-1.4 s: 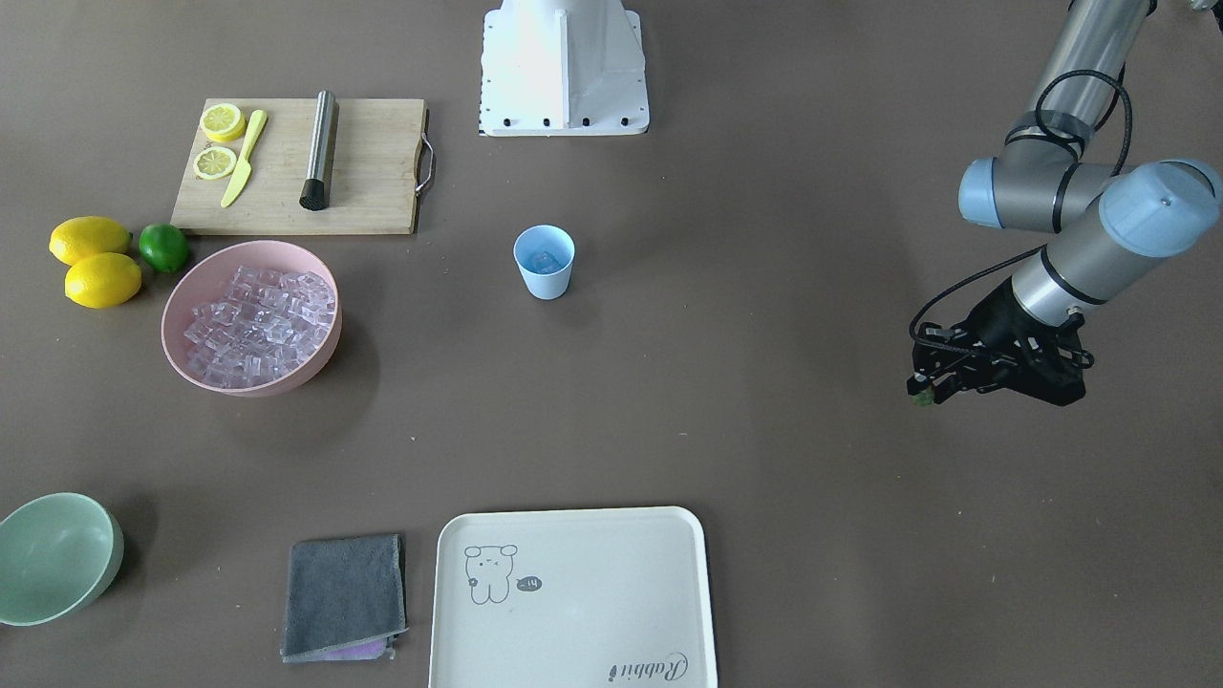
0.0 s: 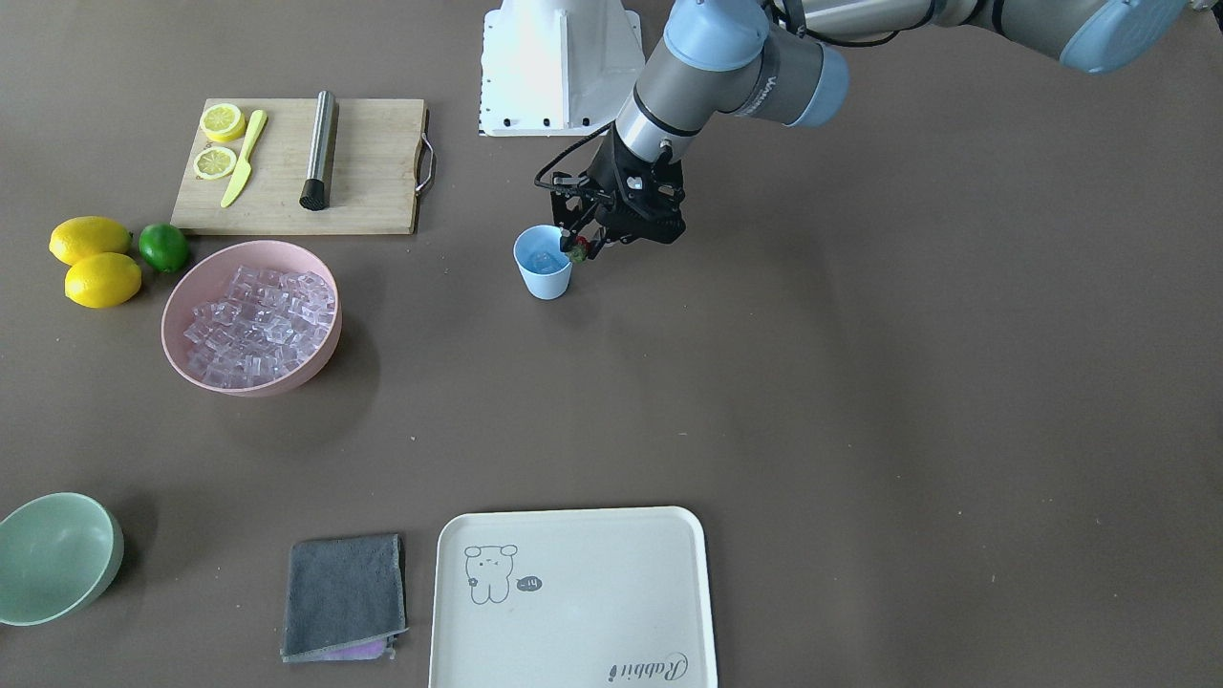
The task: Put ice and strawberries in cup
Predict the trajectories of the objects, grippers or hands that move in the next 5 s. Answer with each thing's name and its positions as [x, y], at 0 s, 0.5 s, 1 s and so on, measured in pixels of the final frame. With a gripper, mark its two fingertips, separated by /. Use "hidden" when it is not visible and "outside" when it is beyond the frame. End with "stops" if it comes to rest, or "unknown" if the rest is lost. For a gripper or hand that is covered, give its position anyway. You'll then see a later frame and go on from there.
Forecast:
red strawberry: [579, 250] [560, 260] [543, 269] stops
robot's left gripper: [588, 250]/[565, 244] [562, 239]/[539, 232] [574, 236]/[517, 218] [693, 282]/[621, 267] [985, 334]/[898, 317] outside/[1194, 251] outside outside outside stops

